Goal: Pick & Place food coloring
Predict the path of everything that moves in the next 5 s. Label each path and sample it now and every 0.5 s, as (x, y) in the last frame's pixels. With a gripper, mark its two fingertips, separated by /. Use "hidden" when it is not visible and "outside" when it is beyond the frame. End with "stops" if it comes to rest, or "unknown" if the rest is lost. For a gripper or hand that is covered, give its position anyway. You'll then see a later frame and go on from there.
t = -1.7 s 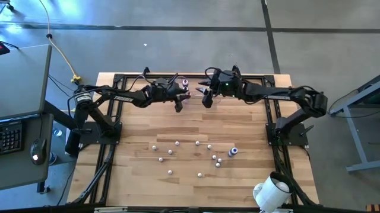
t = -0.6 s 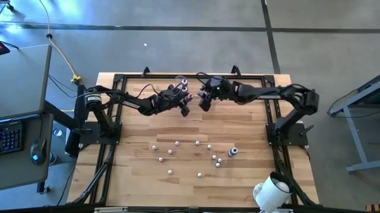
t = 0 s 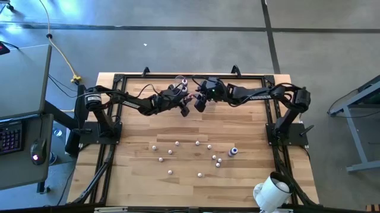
robot's left gripper: (190, 95)/(192, 98) (192, 94)/(194, 98) (193, 95)/(195, 98) (188, 94)/(190, 96) (187, 94)/(190, 96) (187, 94)/(191, 98) (187, 92)/(190, 96) (182, 85)/(185, 90) (179, 88)/(183, 93) stops
robot's right gripper: (193, 95)/(195, 90) (194, 93)/(197, 89) (192, 94)/(194, 90) (200, 93)/(203, 88) (204, 93)/(206, 88) (204, 93)/(207, 89) (205, 94)/(207, 90) (194, 99)/(195, 96) (190, 97)/(190, 97) stops

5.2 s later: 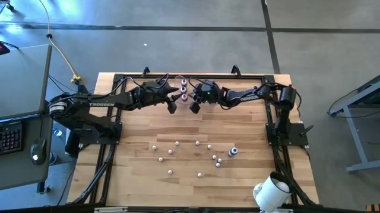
blue-capped food coloring bottle: (233, 152) (233, 152) (233, 152) (233, 152) (233, 152) (233, 152) (233, 152) (233, 152) hidden hidden (214, 138)
robot's left gripper: (179, 89)/(182, 94) (184, 101)/(185, 107) (189, 113)/(188, 120) (189, 111)/(189, 117) stops
robot's right gripper: (188, 94)/(188, 94) (195, 96)/(195, 96) (203, 112)/(203, 112) (216, 137)/(216, 137) (225, 145)/(223, 141) (229, 155)/(227, 147) (233, 154)/(232, 146) (232, 154)/(232, 146) (234, 156)/(233, 148) (234, 153)/(233, 148) (226, 148)/(225, 142)

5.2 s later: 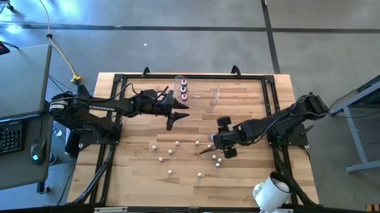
blue-capped food coloring bottle: (214, 138) (202, 104) (196, 90) (194, 90) stops
robot's left gripper: (189, 108)/(190, 115) (189, 108)/(190, 114) (189, 108)/(190, 114) (189, 109)/(189, 115) (189, 108)/(189, 115) (189, 109)/(189, 115) (187, 120)/(185, 126) (170, 130)/(170, 137) (150, 141)/(152, 147) (152, 142)/(154, 148) (153, 143)/(155, 149)
robot's right gripper: (218, 141)/(217, 135) (205, 104)/(205, 98) (197, 90)/(198, 85) (196, 92)/(196, 86) (198, 88)/(197, 82) (208, 83)/(207, 76) (215, 97)/(215, 88) (216, 128)/(215, 121) (215, 131)/(214, 124) stops

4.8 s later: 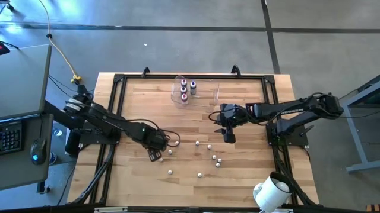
small white-capped vial: (197, 143) (197, 143) (197, 143) (197, 143) (197, 143) (197, 143) (196, 142) (193, 130) (199, 108) (204, 93) hidden
small white-capped vial: (209, 147) (209, 147) (209, 147) (209, 147) (209, 147) hidden (209, 159) stops
robot's left gripper: (153, 143)/(156, 148) (154, 144)/(155, 148) (168, 134)/(169, 137) (194, 98)/(194, 100) (196, 91)/(197, 96) (192, 84)/(193, 90) (182, 83)/(184, 90) (161, 92)/(163, 99) (147, 104)/(149, 111) (164, 134)/(165, 140) (163, 142)/(164, 147)
robot's right gripper: (214, 131)/(214, 124) (214, 131)/(214, 124) (214, 131)/(213, 123) (214, 129)/(214, 122) (211, 133)/(209, 125) (199, 145)/(196, 139) (197, 146)/(194, 141) (191, 136)/(190, 133) (199, 93)/(200, 90) (201, 96)/(202, 93) (198, 94)/(199, 89)

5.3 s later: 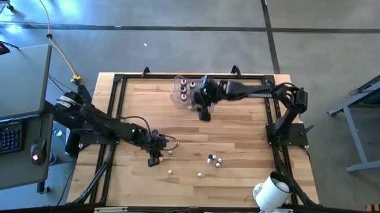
small white-capped vial: (177, 144) (177, 144) (177, 144) (177, 145) (177, 139) (178, 129) (179, 120) (189, 104) (195, 95) hidden hidden
robot's left gripper: (163, 150)/(163, 156) (164, 154)/(165, 159) (162, 158)/(163, 161) (161, 160)/(162, 163) (161, 156)/(163, 161) (161, 155)/(163, 161) (161, 155)/(163, 161) (163, 152)/(165, 159) (163, 153)/(165, 159) (167, 157)/(168, 164) (166, 155)/(167, 162)
robot's right gripper: (192, 111)/(191, 105) (183, 137)/(181, 132) (179, 144)/(177, 140) (178, 145)/(176, 141) (178, 150)/(176, 145) (177, 150)/(176, 147) (178, 122)/(178, 119) (196, 92)/(197, 90) (199, 92)/(200, 89) (193, 90)/(194, 86) (193, 102)/(193, 98)

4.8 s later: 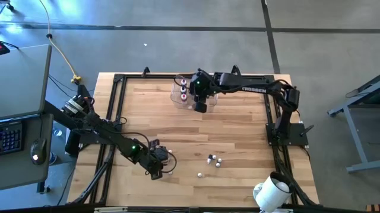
small white-capped vial: (167, 161) hidden hidden hidden hidden hidden hidden (200, 90) stops
robot's left gripper: (167, 158)/(167, 164) (167, 154)/(168, 161) (169, 157)/(170, 162) (175, 151)/(176, 154) (192, 103)/(192, 107) (197, 92)/(198, 95) (196, 93)/(197, 97) (198, 86)/(199, 92) (173, 79)/(175, 85) (175, 106)/(176, 112) (179, 124)/(179, 130)
robot's right gripper: (193, 99)/(194, 95) (192, 106)/(192, 102) (192, 108)/(192, 104) (208, 102)/(208, 97) (224, 92)/(225, 88) (223, 100)/(225, 96) (212, 104)/(213, 99) (212, 110)/(212, 106) (208, 137)/(206, 132) (212, 153)/(210, 149) (215, 155)/(213, 151)

